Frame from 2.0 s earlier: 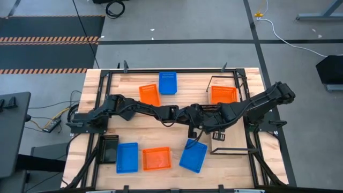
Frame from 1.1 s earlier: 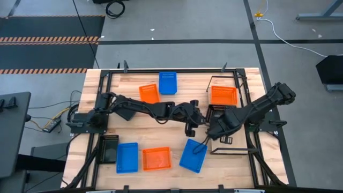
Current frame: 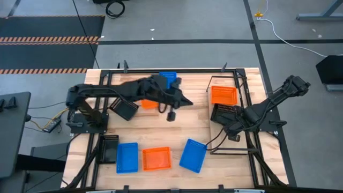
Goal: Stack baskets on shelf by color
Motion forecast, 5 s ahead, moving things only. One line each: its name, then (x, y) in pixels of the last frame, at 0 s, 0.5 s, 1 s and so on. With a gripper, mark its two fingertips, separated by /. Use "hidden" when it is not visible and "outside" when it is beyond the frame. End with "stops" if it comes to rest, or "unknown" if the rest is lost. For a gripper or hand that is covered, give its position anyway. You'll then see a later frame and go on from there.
blue plastic basket: (193, 155) (193, 155) (193, 155) (193, 155) (193, 155) (193, 155) (193, 155) (193, 155) (193, 155) (188, 149) (184, 140)
robot's left gripper: (192, 104)/(192, 104) (175, 96)/(175, 96) (173, 97)/(173, 98) (165, 92)/(165, 93) (158, 99)/(159, 99) (150, 101)/(151, 104) stops
robot's right gripper: (230, 125)/(230, 125) (230, 126)/(230, 126) (231, 126)/(231, 126) (232, 127)/(232, 123) (225, 128)/(226, 124) (210, 126)/(210, 121) (191, 137)/(189, 132) (190, 148)/(187, 143) (188, 149)/(185, 145) (182, 134)/(179, 130) (192, 129)/(190, 125)

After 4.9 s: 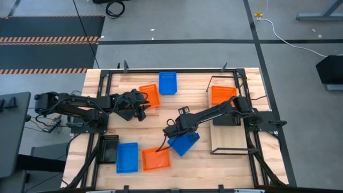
blue plastic basket: (184, 140) (183, 139) (183, 139) (183, 139) (183, 138) (189, 135) (201, 137) (208, 138) (212, 138) (216, 138) (216, 138)
robot's right gripper: (191, 125)/(189, 120) (191, 149)/(188, 145) (185, 154)/(183, 150) (184, 157)/(182, 152) (185, 153)/(184, 150) (187, 144)/(187, 144) (197, 145)/(197, 145) (200, 146)/(200, 146) (207, 149)/(207, 149) (211, 150)/(212, 146) (196, 143)/(197, 140)

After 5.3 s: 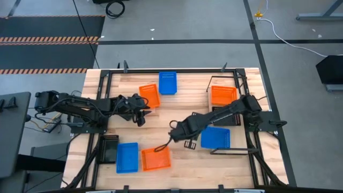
blue plastic basket: (216, 138) (220, 140) (223, 142) (224, 142) (227, 142) (227, 142) (227, 142) (227, 142) (227, 141) (227, 140) (226, 138)
robot's left gripper: (150, 108)/(151, 112) (150, 109)/(151, 112) (150, 109)/(151, 112) (150, 109)/(151, 112) (150, 110)/(151, 113) (152, 109)/(153, 113) (155, 106)/(156, 110) (157, 103)/(158, 107) (157, 103)/(158, 107) (157, 108)/(157, 112) (157, 114)/(157, 118)
robot's right gripper: (193, 134)/(194, 130) (208, 135)/(209, 131) (200, 147)/(201, 143) (208, 144)/(209, 140) (209, 145)/(211, 141) (200, 153)/(202, 149) (214, 184)/(217, 181) (225, 180)/(229, 179) (228, 164)/(232, 164) (231, 159)/(235, 159) (230, 156)/(234, 156)

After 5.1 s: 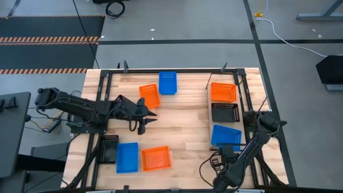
robot's left gripper: (157, 115)/(157, 120) (159, 130)/(158, 135) (179, 137)/(177, 141) (189, 140)/(187, 143) (181, 133)/(179, 136) (167, 105)/(167, 110) (155, 97)/(156, 101) (153, 90)/(155, 94) (153, 88)/(154, 92) (153, 88)/(154, 92) (153, 85)/(155, 88)
robot's right gripper: (230, 157)/(234, 156) (222, 176)/(226, 173) (206, 164)/(208, 160) (196, 143)/(199, 140) (188, 117)/(190, 113) (184, 96)/(186, 93) (173, 96)/(174, 93) (162, 90)/(163, 87) (157, 85)/(158, 82) (157, 85)/(158, 82) (152, 81)/(154, 78)

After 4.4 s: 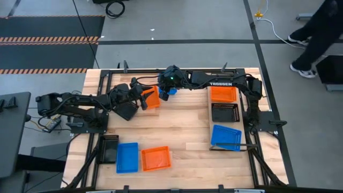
orange plastic basket: (150, 96) (150, 96) (150, 96) (150, 96) (150, 96) (150, 96) (149, 96) (149, 96) (150, 99) (156, 108) (169, 109)
robot's left gripper: (153, 88)/(154, 92) (153, 85)/(155, 89) (153, 85)/(155, 88) (153, 84)/(155, 88) (156, 91)/(157, 95) (150, 108)/(151, 111) (146, 107)/(147, 110) (147, 106)/(148, 110) (150, 109)/(151, 113) (152, 118)/(152, 118) (166, 119)/(166, 119)
robot's right gripper: (157, 85)/(158, 82) (153, 81)/(155, 78) (151, 79)/(152, 76) (150, 78)/(151, 75) (149, 78)/(151, 75) (154, 93)/(155, 90) (171, 96)/(172, 93) (167, 89)/(168, 86) (170, 92)/(171, 88) (171, 92)/(172, 89) (175, 95)/(176, 92)

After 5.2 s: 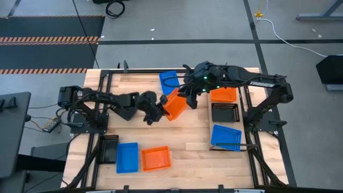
orange plastic basket: (175, 105) (175, 112) (176, 111) (176, 111) (200, 104) (205, 84) (213, 86) (220, 88) (223, 89) (222, 91) (222, 92)
robot's left gripper: (169, 115)/(169, 115) (167, 120)/(167, 120) (167, 120)/(167, 120) (169, 119)/(169, 119) (173, 110)/(172, 113) (171, 105)/(171, 108) (170, 110)/(170, 111) (170, 112)/(170, 112) (170, 112)/(170, 112) (170, 112)/(170, 112) (165, 112)/(165, 113)
robot's right gripper: (178, 96)/(178, 92) (187, 101)/(188, 98) (183, 106)/(185, 103) (186, 105)/(187, 104) (207, 94)/(208, 94) (216, 80)/(217, 80) (233, 86)/(233, 86) (238, 89)/(239, 89) (234, 89)/(234, 89) (233, 89)/(237, 89) (223, 97)/(227, 96)

